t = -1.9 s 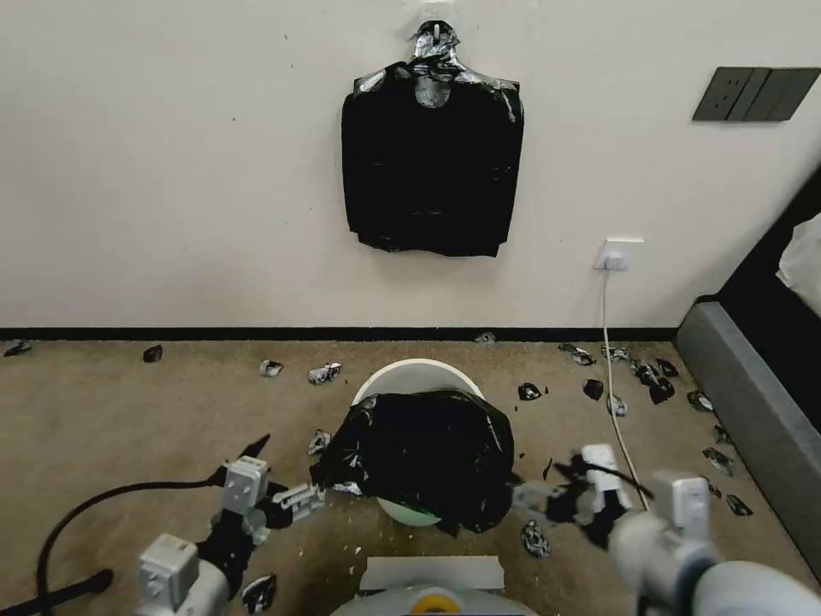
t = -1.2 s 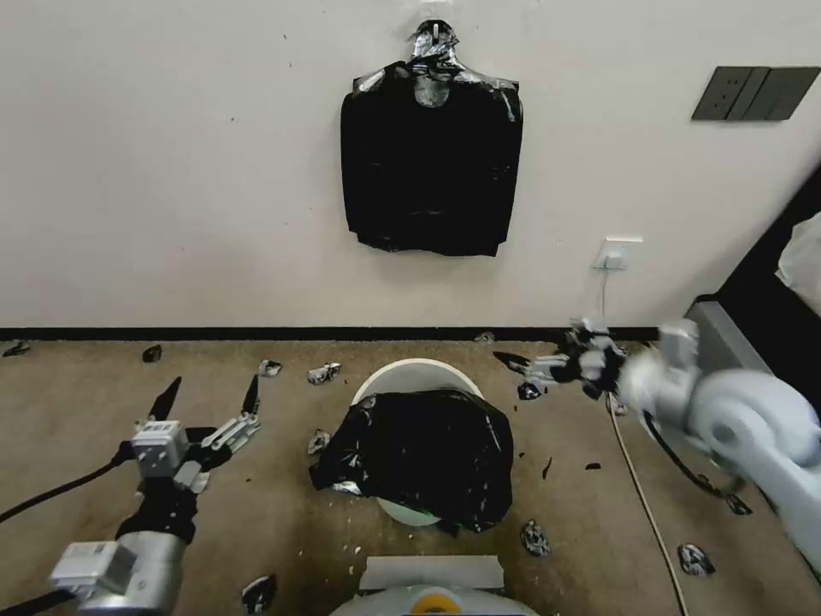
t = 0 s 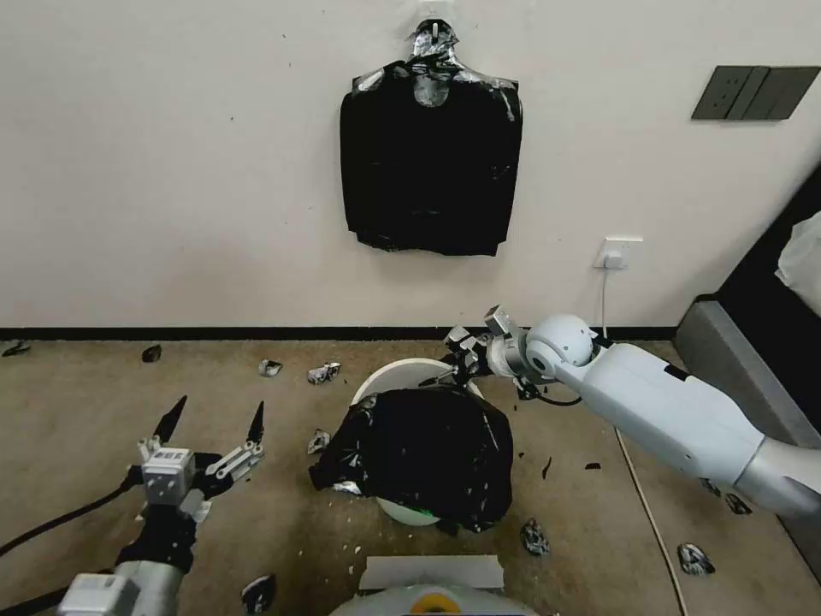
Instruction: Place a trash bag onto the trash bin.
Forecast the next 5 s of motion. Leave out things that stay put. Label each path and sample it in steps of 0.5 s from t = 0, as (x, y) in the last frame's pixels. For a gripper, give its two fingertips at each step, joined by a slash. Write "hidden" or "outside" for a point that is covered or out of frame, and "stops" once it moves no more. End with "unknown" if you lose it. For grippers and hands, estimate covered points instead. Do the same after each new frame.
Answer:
black trash bag: (421, 456) (412, 457) (405, 447) (415, 430) (420, 424) (417, 426) (414, 427) stops
white trash bin: (418, 441) (416, 442) (415, 432) (429, 419) (437, 417) (436, 422) (435, 427) stops
robot's left gripper: (187, 404)/(262, 408) (178, 405)/(255, 407) (160, 403)/(241, 402) (169, 392)/(248, 390) (190, 387)/(266, 387) (198, 384)/(273, 384) (209, 390)/(284, 390) (223, 393)/(296, 394) (242, 402)/(313, 406) (257, 409)/(328, 414) (263, 407)/(332, 413)
robot's right gripper: (439, 364)/(422, 385) (428, 373)/(425, 378) (432, 372)/(431, 374) (456, 367)/(454, 367) (507, 366)/(504, 366) (505, 388)/(503, 387) (495, 405)/(492, 404) (515, 396)/(488, 388) (495, 344)/(444, 362) (449, 353)/(401, 379) (446, 374)/(424, 386)

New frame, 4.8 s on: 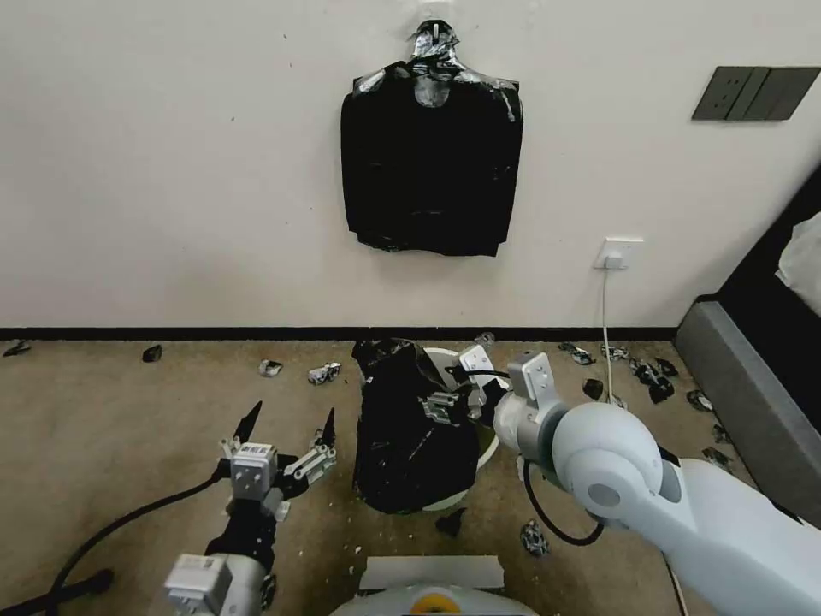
black trash bag: (410, 430) (413, 430) (414, 429) (415, 428) (415, 427) (416, 426) (415, 392) (414, 357) (415, 333) (420, 325) (408, 338)
white trash bin: (432, 429) (432, 429) (432, 429) (432, 429) (432, 429) (432, 429) (431, 406) (430, 384) (427, 367) (422, 357) (400, 358)
robot's left gripper: (263, 409)/(333, 415) (271, 412)/(339, 418) (327, 406)/(386, 409) (343, 395)/(397, 398) (353, 405)/(395, 404) (368, 413)/(380, 412) (371, 410)/(375, 410) (378, 359)/(379, 359) (363, 339)/(365, 340) (352, 319)/(354, 319) (329, 306)/(331, 306)
robot's right gripper: (449, 371)/(416, 389) (441, 378)/(435, 382) (445, 381)/(444, 381) (449, 378)/(449, 379) (449, 382)/(449, 382) (451, 382)/(451, 382) (454, 373)/(454, 373) (462, 298)/(462, 298) (479, 258)/(478, 258) (507, 314)/(507, 314) (504, 353)/(504, 353)

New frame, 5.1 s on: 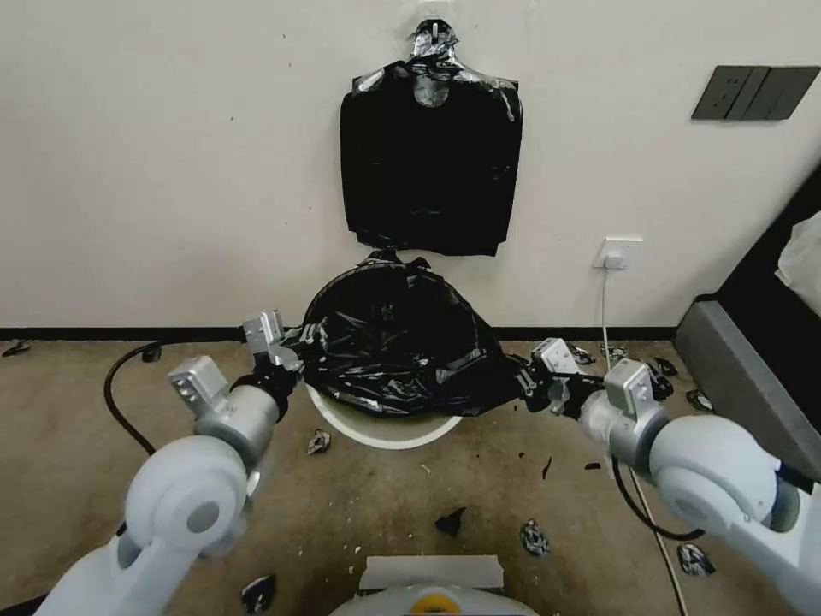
black trash bag: (405, 341) (402, 330) (392, 327) (396, 337) (410, 353) (420, 359) (425, 362) (419, 360) (408, 356) (404, 351) (398, 352)
white trash bin: (395, 358) (397, 351) (387, 347) (392, 356) (408, 372) (417, 377) (421, 379) (416, 369) (406, 353) (401, 349) (397, 350)
robot's left gripper: (326, 309)/(328, 308) (331, 326)/(333, 325) (324, 329)/(326, 329) (306, 334)/(308, 333) (333, 332)/(336, 332) (347, 336)/(349, 336) (351, 335)/(353, 335) (343, 328)/(345, 328) (336, 327)/(338, 326) (334, 348)/(336, 347) (332, 350)/(334, 350)
robot's right gripper: (499, 359)/(499, 359) (497, 338)/(483, 344) (529, 320)/(484, 335) (547, 293)/(489, 306) (455, 344)/(410, 397) (454, 373)/(429, 407) (444, 413)/(441, 418) (409, 434)/(408, 434) (415, 457)/(415, 457) (421, 441)/(421, 442) (430, 432)/(426, 436)

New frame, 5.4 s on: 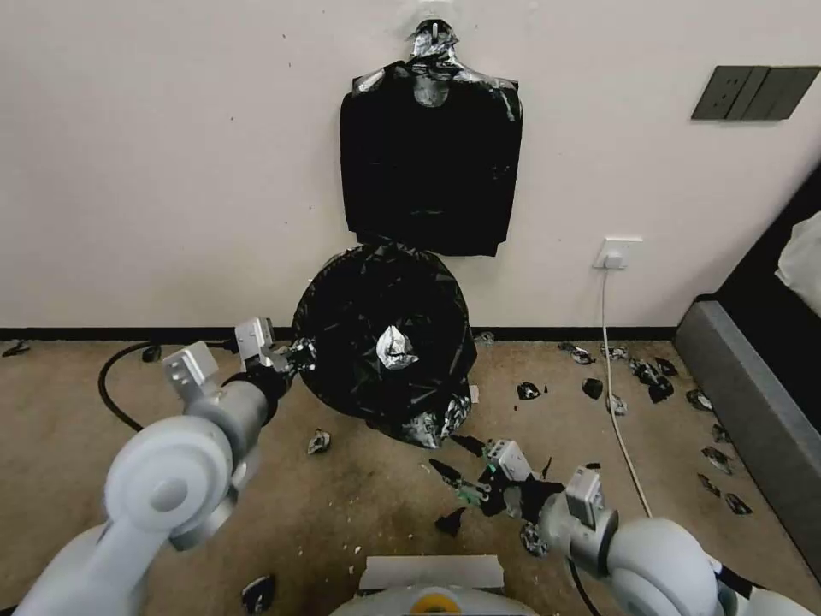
black trash bag: (385, 340) (369, 357) (416, 375) (435, 384) (438, 394) (445, 398) (449, 400) (453, 401) (459, 404) (457, 411) (448, 423)
white trash bin: (384, 340) (369, 357) (416, 375) (435, 386) (438, 395) (445, 399) (449, 401) (453, 403) (459, 405) (456, 413) (446, 425)
robot's left gripper: (317, 337)/(319, 336) (291, 348)/(293, 347) (362, 350)/(364, 350) (376, 358)/(378, 358) (372, 366)/(374, 366) (378, 367)/(380, 367) (382, 365)/(384, 365) (385, 369)/(387, 369) (389, 372)/(391, 372) (389, 379)/(390, 379) (381, 408)/(383, 408)
robot's right gripper: (455, 437)/(434, 462) (483, 420)/(456, 438) (481, 398)/(480, 398) (444, 376)/(444, 376) (429, 388)/(429, 388) (435, 382)/(435, 382) (441, 385)/(441, 386) (446, 387)/(446, 387) (447, 387)/(447, 387) (447, 389)/(446, 389) (469, 394)/(442, 405)

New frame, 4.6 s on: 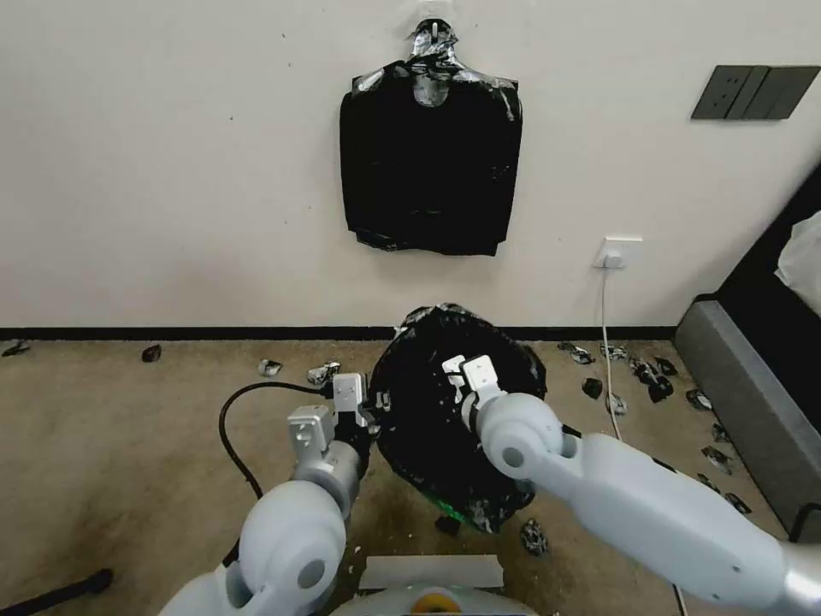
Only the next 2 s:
black trash bag: (457, 413) (445, 426) (440, 434) stops
white trash bin: (455, 415) (444, 427) (438, 436) stops
robot's left gripper: (386, 384)/(388, 384) (379, 413)/(380, 413) (378, 426)/(386, 423) (347, 411)/(385, 404) (241, 377)/(301, 370)
robot's right gripper: (447, 388)/(443, 390) (481, 394)/(447, 409) (498, 399)/(447, 423) (506, 382)/(453, 402) (579, 334)/(519, 342)

